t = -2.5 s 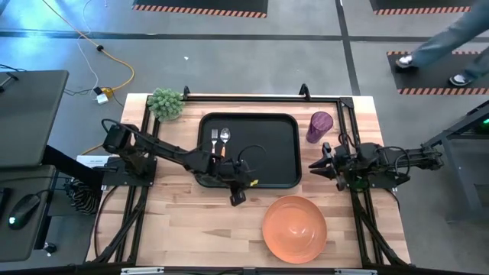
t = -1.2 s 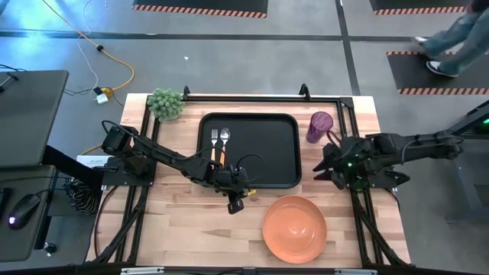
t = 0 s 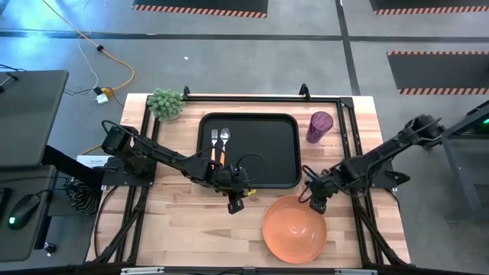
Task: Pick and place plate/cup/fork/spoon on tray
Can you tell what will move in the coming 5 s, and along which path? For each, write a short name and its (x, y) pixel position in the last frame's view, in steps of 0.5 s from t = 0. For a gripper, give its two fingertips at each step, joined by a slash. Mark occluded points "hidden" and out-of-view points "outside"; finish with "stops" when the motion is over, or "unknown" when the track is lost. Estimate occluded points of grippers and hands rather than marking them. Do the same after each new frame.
orange plate: (294, 229) (295, 232) (296, 235) (296, 238) (285, 221) (274, 205) (262, 159) (258, 140) (257, 143) (255, 147) (254, 151)
robot's left gripper: (245, 193)/(245, 196) (245, 193)/(245, 196) (245, 193)/(245, 197) (244, 193)/(244, 197) (237, 194)/(238, 197) (235, 193)/(235, 197) (232, 190)/(233, 194) stops
robot's right gripper: (311, 202)/(314, 195) (308, 206)/(311, 199) (310, 205)/(310, 204) (306, 209)/(306, 209) (298, 201)/(298, 201) (286, 178)/(286, 177) (281, 135)/(281, 135) (275, 115)/(275, 115) (275, 126)/(275, 126) (270, 132)/(270, 132) (270, 133)/(270, 133)

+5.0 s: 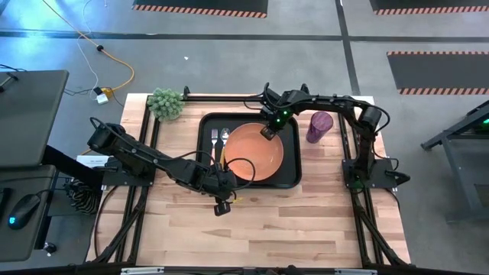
robot's right gripper: (270, 133)/(270, 133) (270, 132)/(271, 131) (268, 131)/(269, 129) (268, 125)/(270, 123) (282, 129)/(284, 127) (302, 127)/(304, 125) (314, 120)/(318, 116) (316, 127)/(320, 122) (313, 130)/(317, 125) stops

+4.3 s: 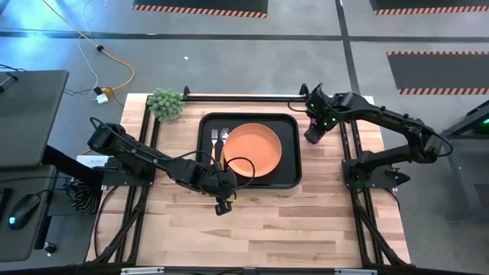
purple cup: (319, 127) (319, 127) (319, 126) (310, 112) (298, 112) (289, 120) stops
robot's right gripper: (314, 132)/(318, 128) (315, 129)/(315, 129) (317, 128)/(317, 128) (312, 115)/(312, 114) (298, 115)/(298, 115) (287, 126)/(287, 126) (285, 127)/(285, 127) stops

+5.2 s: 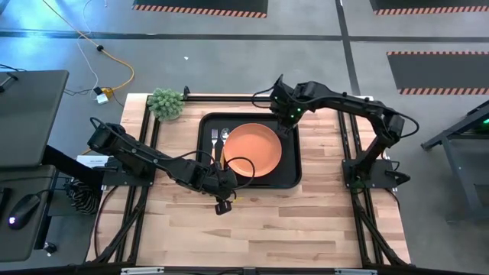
robot's left gripper: (232, 189)/(233, 193) (232, 188)/(233, 192) (233, 182)/(233, 186) (223, 171)/(223, 175) (212, 168)/(213, 172) (207, 169)/(206, 173) (202, 168)/(202, 172) (198, 160)/(198, 164) (193, 158)/(193, 162) stops
robot's right gripper: (283, 126)/(284, 123) (281, 122)/(282, 119) (277, 139)/(277, 136) (287, 153)/(287, 149) (285, 161)/(285, 157) (283, 162)/(282, 159) (282, 163)/(282, 159) (281, 162)/(280, 158) (290, 163)/(289, 160) (297, 162)/(297, 159) (303, 161)/(303, 158)

